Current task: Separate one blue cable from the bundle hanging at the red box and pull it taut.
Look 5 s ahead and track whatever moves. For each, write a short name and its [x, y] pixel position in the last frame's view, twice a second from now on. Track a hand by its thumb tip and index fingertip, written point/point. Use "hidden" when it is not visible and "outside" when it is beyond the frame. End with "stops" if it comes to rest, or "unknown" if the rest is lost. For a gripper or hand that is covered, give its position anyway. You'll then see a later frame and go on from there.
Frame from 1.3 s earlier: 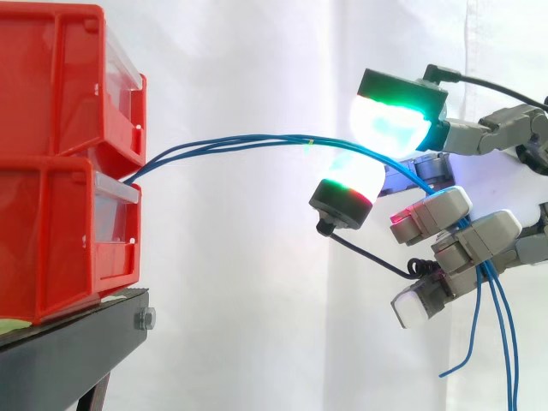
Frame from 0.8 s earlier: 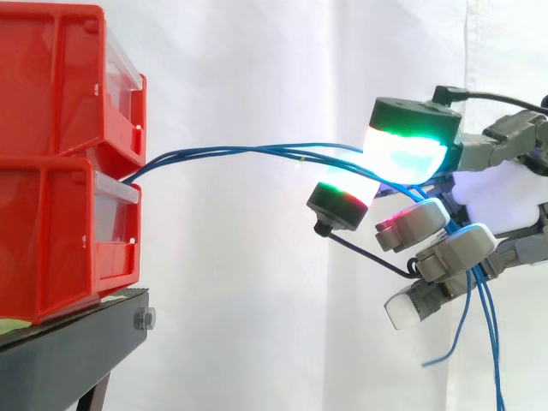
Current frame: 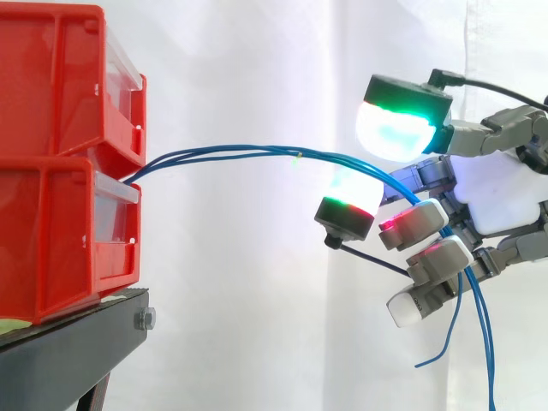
blue cable: [375, 170] [376, 157] [386, 155] [388, 154] [385, 158] [378, 162] [360, 184] [349, 169] [350, 174] stops
blue cable with yellow tag: [372, 172] [321, 211] [258, 236] [241, 239] [243, 240] [241, 240] [232, 244] stops
blue cable: [358, 164] [353, 157] [250, 235] [213, 254] [214, 255] [212, 255] stops
five-fingered robot hand: [383, 141]/[360, 181] [389, 151]/[362, 172] [390, 135]/[366, 166] [380, 130]/[367, 164] [376, 139]/[368, 167] [372, 146]/[364, 172] [365, 171]/[353, 198] [360, 158]/[342, 182] [360, 163]/[342, 188] stops

